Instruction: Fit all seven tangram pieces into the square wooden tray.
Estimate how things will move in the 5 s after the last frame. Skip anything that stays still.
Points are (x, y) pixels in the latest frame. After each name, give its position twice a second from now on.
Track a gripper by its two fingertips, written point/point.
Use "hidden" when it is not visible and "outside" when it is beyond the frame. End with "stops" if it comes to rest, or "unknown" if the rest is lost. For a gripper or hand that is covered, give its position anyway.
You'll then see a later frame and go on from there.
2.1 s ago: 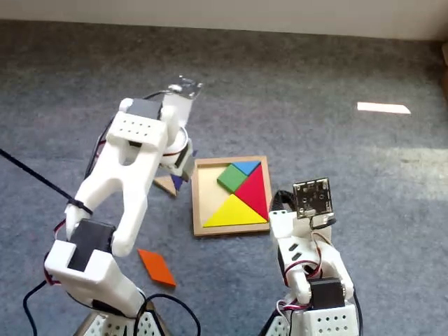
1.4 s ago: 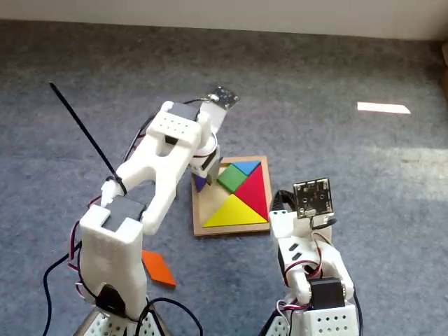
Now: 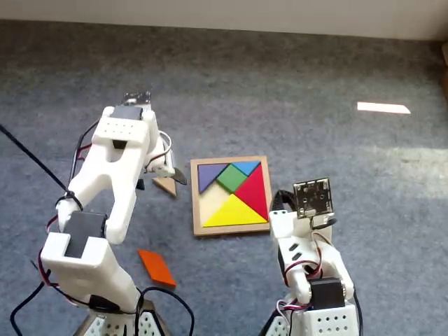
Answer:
small tan triangle piece: (167, 184) (167, 184) (167, 184) (167, 183) (165, 182) (199, 188) (214, 192) (218, 194) (218, 195) (219, 195) hidden
left gripper: (141, 188)/(186, 183) (144, 190)/(187, 182) (146, 188)/(178, 182) (149, 184)/(178, 181) (146, 183)/(176, 180) (190, 183)/(209, 185) (205, 188)/(223, 190) (209, 190)/(233, 196) (207, 193)/(238, 207) (207, 196)/(246, 208) (212, 198)/(254, 210)

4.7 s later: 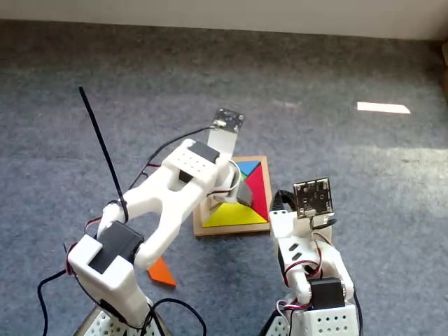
orange parallelogram piece: (157, 267) (157, 267) (157, 267) (157, 267) (157, 267) (157, 267) (156, 267) (153, 261) (149, 241) (150, 208) (147, 186)
left gripper: (209, 197)/(251, 207) (215, 198)/(257, 213) (189, 207)/(235, 220) (163, 217)/(213, 226) (135, 238)/(184, 243) (133, 258)/(178, 261) (137, 271)/(172, 272) (142, 264)/(165, 263) (139, 244)/(161, 243) (140, 211)/(161, 210) (137, 185)/(159, 187)

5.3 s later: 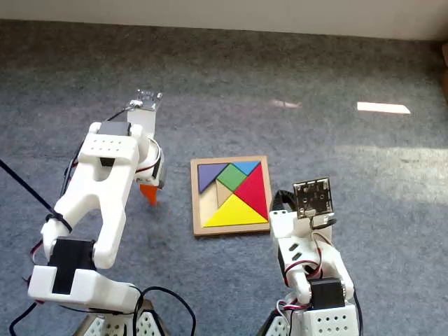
orange parallelogram piece: (148, 184) (155, 188) (155, 188) (152, 187) (150, 186) (148, 182) (146, 180) (142, 177) (172, 181) (201, 191) (213, 202)
left gripper: (139, 183)/(161, 188) (145, 183)/(173, 191) (145, 184)/(172, 192) (143, 184)/(165, 192) (139, 185)/(166, 194) (141, 186)/(170, 196) (140, 184)/(160, 190) (136, 181)/(150, 185) (166, 184)/(181, 190) (194, 192)/(210, 200) (205, 201)/(221, 209)

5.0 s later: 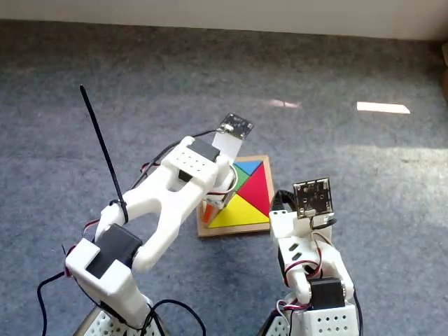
left gripper: (205, 201)/(221, 209) (200, 195)/(218, 202) (192, 194)/(208, 200) (185, 189)/(199, 192) (179, 183)/(191, 183) (177, 175)/(185, 175) (174, 167)/(179, 168) (162, 160)/(165, 161) (138, 170)/(141, 170) (124, 195)/(129, 195) (125, 209)/(130, 209)
right gripper: (279, 191)/(283, 191) (279, 191)/(283, 191) (279, 191)/(283, 191) (279, 191)/(283, 191) (279, 191)/(283, 191) (279, 191)/(283, 191) (279, 191)/(283, 191) (279, 191)/(283, 191) (279, 191)/(283, 191) (278, 196)/(282, 196) (278, 220)/(283, 220)

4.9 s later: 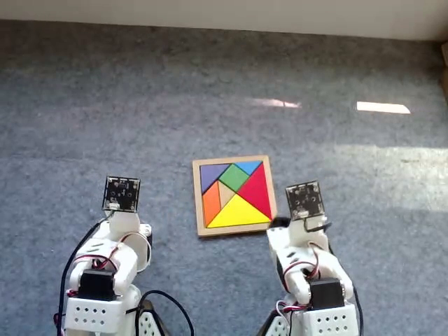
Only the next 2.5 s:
left gripper: (125, 207)/(130, 207) (126, 216)/(130, 216) (127, 224)/(131, 224) (127, 226)/(131, 226) (127, 228)/(131, 228) (127, 230)/(131, 230)
right gripper: (277, 218)/(281, 218) (283, 229)/(288, 229) (288, 238)/(293, 238) stops

